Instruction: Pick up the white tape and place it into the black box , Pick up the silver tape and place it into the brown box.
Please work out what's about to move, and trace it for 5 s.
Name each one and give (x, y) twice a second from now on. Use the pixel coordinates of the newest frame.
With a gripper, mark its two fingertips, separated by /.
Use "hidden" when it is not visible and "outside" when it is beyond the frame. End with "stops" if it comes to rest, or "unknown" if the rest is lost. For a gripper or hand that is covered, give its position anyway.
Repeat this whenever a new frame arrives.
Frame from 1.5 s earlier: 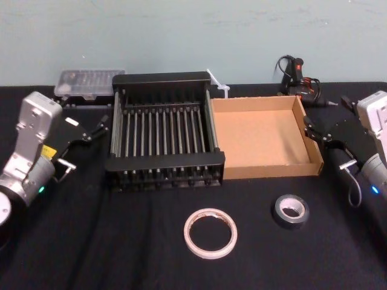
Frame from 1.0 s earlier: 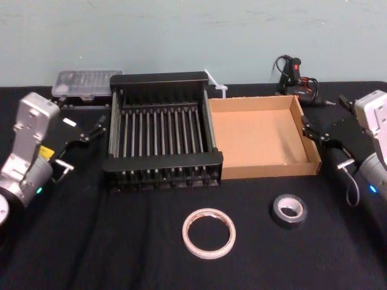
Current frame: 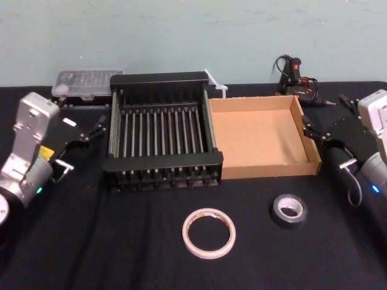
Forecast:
robot's right gripper: (310, 117)/(345, 99) (317, 118)/(352, 100) (318, 140)/(352, 123) (314, 170)/(346, 153) (304, 192)/(333, 176) (297, 201)/(326, 184) (293, 205)/(321, 189) (291, 207)/(319, 191) (291, 208)/(319, 192) (293, 206)/(317, 193) (300, 202)/(311, 196)

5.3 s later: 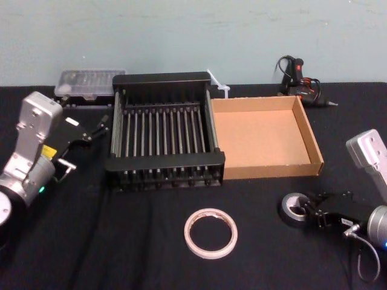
silver tape roll: (298, 210) (295, 210) (293, 190) (292, 170) (291, 155) stops
robot's right gripper: (304, 201)/(309, 198) (303, 201)/(308, 198) (301, 186)/(306, 183) (300, 162)/(305, 159) (301, 144)/(306, 142) (299, 138)/(304, 136) (299, 137)/(304, 135) (293, 139)/(307, 134) (287, 141)/(313, 131) (285, 141)/(314, 130) (286, 140)/(316, 127)

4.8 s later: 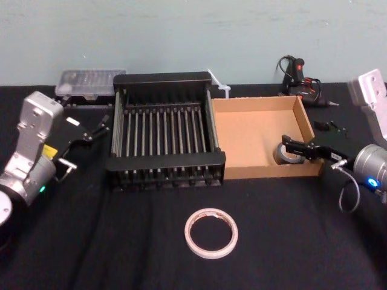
robot's right gripper: (286, 139)/(316, 126) (283, 152)/(312, 136) (260, 180)/(286, 158) (239, 201)/(260, 175) (227, 218)/(246, 189) (221, 224)/(239, 195) (217, 228)/(235, 199) (217, 231)/(234, 202) stops

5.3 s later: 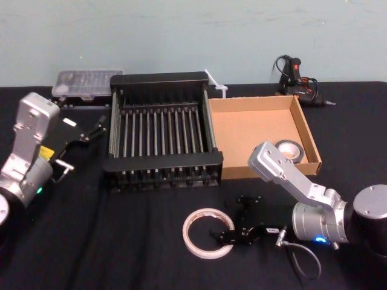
white tape roll: (209, 233) (209, 233) (219, 241) (220, 240) (226, 225) (235, 201) (240, 177) (230, 162) (214, 146) (199, 135) (187, 130)
robot's right gripper: (217, 230)/(232, 206) (222, 223)/(228, 213) (225, 220)/(228, 216) (226, 219)/(228, 216) (229, 209)/(231, 206) (247, 180)/(250, 177) (252, 157)/(255, 154) (241, 145)/(244, 143) (226, 129)/(228, 127) (212, 117)/(215, 115) (201, 113)/(204, 110)

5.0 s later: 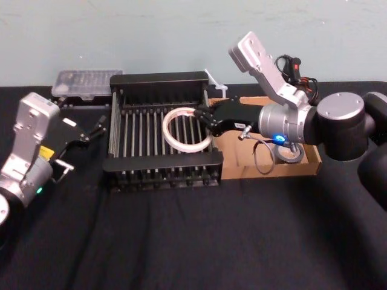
white tape roll: (187, 130) (186, 126) (184, 153) stops
robot's right gripper: (201, 113)/(204, 110) (199, 109)/(202, 107) (197, 111)/(203, 105) (190, 116)/(207, 101) (188, 119)/(211, 98) (199, 108)/(225, 86) (236, 109)/(266, 88) (268, 137)/(300, 118) (274, 139)/(307, 120) stops

